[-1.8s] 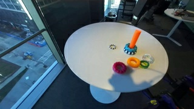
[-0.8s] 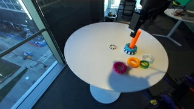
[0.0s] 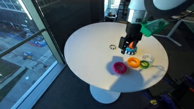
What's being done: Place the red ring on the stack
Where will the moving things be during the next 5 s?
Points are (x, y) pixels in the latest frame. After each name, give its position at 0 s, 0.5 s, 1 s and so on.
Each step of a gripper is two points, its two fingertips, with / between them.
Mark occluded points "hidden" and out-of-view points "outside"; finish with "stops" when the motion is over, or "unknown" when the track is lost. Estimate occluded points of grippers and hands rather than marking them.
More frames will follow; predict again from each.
red ring: (119, 68) (119, 68) (119, 68) (119, 68) (119, 68) (119, 68) (119, 68) (119, 68) (119, 68) (119, 67) (119, 64)
gripper: (134, 47)/(124, 53) (128, 54)/(118, 59) (128, 54)/(118, 59) (126, 54)/(117, 59) (128, 57)/(119, 62) (128, 58)/(120, 64) (128, 58)/(121, 65) (127, 58)/(121, 65) (124, 58)/(119, 66) (123, 61)/(119, 66) (121, 61)/(119, 64)

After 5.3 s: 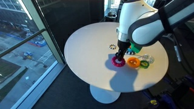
red ring: (118, 61) (122, 54) (125, 45) (126, 37) (130, 33) (133, 29) (135, 27) (135, 27) (136, 26) (139, 26) (139, 28)
gripper: (122, 58)/(120, 60) (126, 51)/(124, 53) (130, 42)/(127, 45) (132, 35)/(129, 37) (136, 30)/(132, 32) (141, 27)/(137, 28) (141, 27)/(138, 28) (141, 27)/(137, 28) (142, 26)/(138, 27) (145, 27)/(141, 27) (145, 29)/(141, 29)

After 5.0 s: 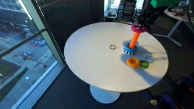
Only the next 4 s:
red ring: (139, 28) (139, 29) (137, 32) (136, 33) (131, 45) stops
gripper: (145, 29)/(141, 29) (145, 29)/(141, 30) (147, 29)/(140, 30) (150, 28)/(139, 30) (152, 28)/(140, 30) (155, 27)/(143, 30) (161, 27)/(150, 30) (172, 22)/(159, 26) (179, 20)/(165, 24)

